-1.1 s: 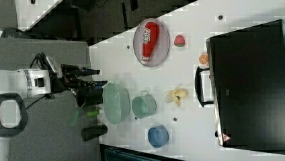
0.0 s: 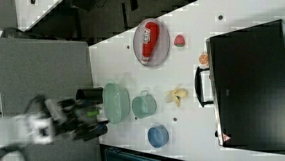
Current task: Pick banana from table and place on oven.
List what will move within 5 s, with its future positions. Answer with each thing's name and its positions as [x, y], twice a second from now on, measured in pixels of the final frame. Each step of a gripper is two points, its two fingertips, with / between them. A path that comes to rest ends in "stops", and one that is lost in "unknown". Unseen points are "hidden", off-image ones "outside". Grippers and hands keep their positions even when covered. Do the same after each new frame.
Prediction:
peeled yellow toy banana: [177, 96] [177, 96] [177, 96] [177, 95] [178, 93] [171, 91] [146, 91] [136, 96] [166, 95] [196, 93] [220, 92]
black robot gripper: [100, 108]/[109, 121] [128, 101]/[137, 115] [155, 93]/[165, 108] [168, 91]/[175, 103] [170, 92]/[175, 99] [165, 91]/[167, 95] [140, 91]/[142, 95] [128, 97]/[131, 103] [157, 96]/[160, 102] [186, 95]/[190, 102] [208, 93]/[214, 103]

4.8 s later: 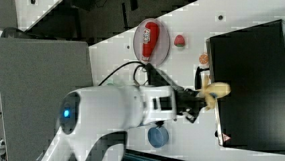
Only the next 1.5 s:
peeled yellow toy banana: [213, 93] [230, 91] [235, 93] [235, 95]
black robot gripper: [203, 94]/[207, 102] [214, 92]/[225, 104] [211, 92]/[223, 101] [206, 93]/[218, 98]

